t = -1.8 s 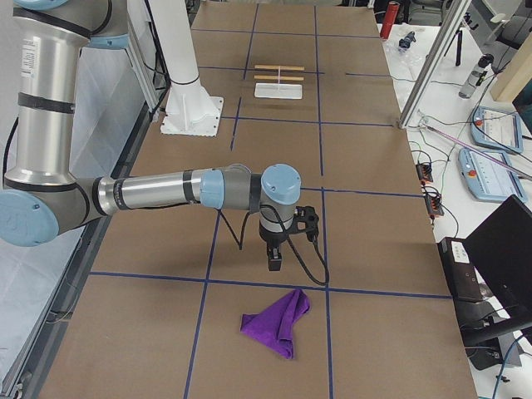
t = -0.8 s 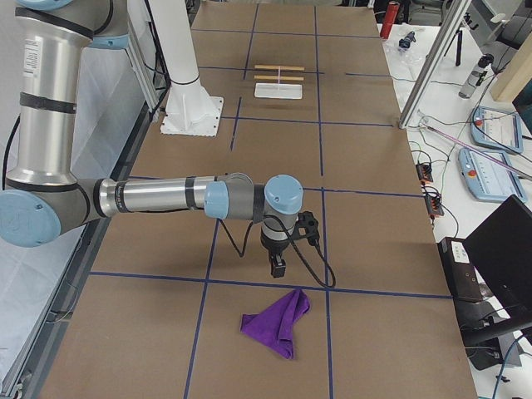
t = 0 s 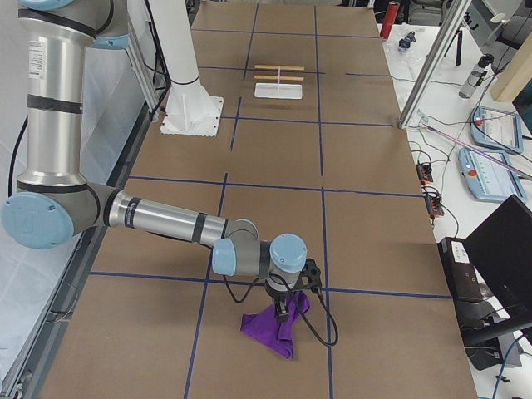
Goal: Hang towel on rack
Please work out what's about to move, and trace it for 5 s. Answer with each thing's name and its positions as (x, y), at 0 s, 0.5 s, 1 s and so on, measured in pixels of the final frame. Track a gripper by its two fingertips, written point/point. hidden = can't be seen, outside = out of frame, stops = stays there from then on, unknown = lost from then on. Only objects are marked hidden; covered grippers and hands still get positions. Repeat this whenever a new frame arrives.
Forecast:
purple towel: (277, 323) (277, 323) (277, 323) (276, 323) (277, 317) (293, 264) (293, 188) (285, 105) (268, 79) (270, 71) (274, 64)
robot's left gripper: outside outside outside outside outside outside outside (311, 8)/(309, 10) (306, 32)/(310, 31) (287, 52)/(298, 52) (282, 59)/(294, 60)
robot's right gripper: (272, 287)/(278, 315) (280, 310)/(285, 336) (278, 318)/(282, 341) (278, 324)/(281, 342) (287, 324)/(287, 325) (297, 245)/(297, 245) (297, 134)/(297, 134) (283, 64)/(283, 64) (278, 35)/(278, 35) (281, 20)/(281, 21) (279, 15)/(279, 15)

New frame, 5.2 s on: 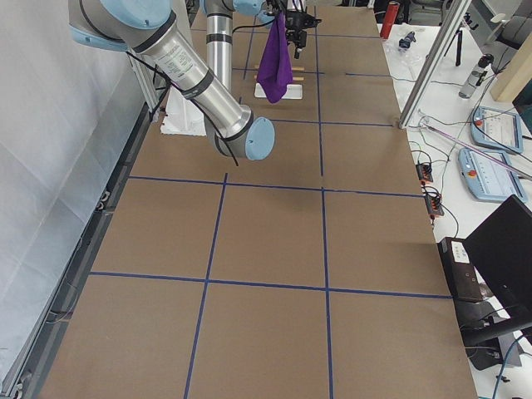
purple towel: (275, 62) (273, 58) (272, 55) (271, 53) (270, 51) (281, 67) (291, 85) (280, 89) (283, 84) (286, 80) (288, 76)
robot's left gripper: (282, 60)/(294, 60) (281, 62)/(293, 63) (279, 68)/(288, 69) (278, 70)/(284, 71) (279, 71)/(281, 71) (282, 70)/(282, 70) (287, 71)/(287, 71) (287, 64)/(287, 64) (290, 47)/(290, 47) stops
robot's right gripper: (278, 13)/(278, 14) (275, 9)/(275, 10) (274, 5)/(274, 5) (275, 2)/(275, 2) (274, 1)/(274, 1) (273, 10)/(273, 13) (275, 43)/(274, 63) (286, 72)/(286, 92) (290, 79)/(289, 98) (292, 82)/(291, 101) (293, 82)/(292, 101)

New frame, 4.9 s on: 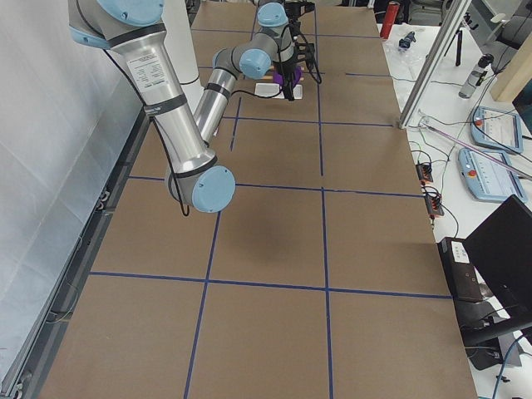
robot's left gripper: (291, 48)/(292, 47) (290, 46)/(295, 45) (303, 37)/(306, 37) (319, 23)/(316, 27) outside/(317, 5) outside outside stops
robot's right gripper: (293, 82)/(292, 101) (294, 82)/(293, 101) (310, 106)/(308, 125) (318, 156)/(321, 176) (309, 204)/(316, 227) (283, 231)/(286, 258) (272, 237)/(273, 265) (274, 242)/(277, 271) (274, 242)/(277, 270) (274, 241)/(278, 269) (278, 239)/(283, 267)

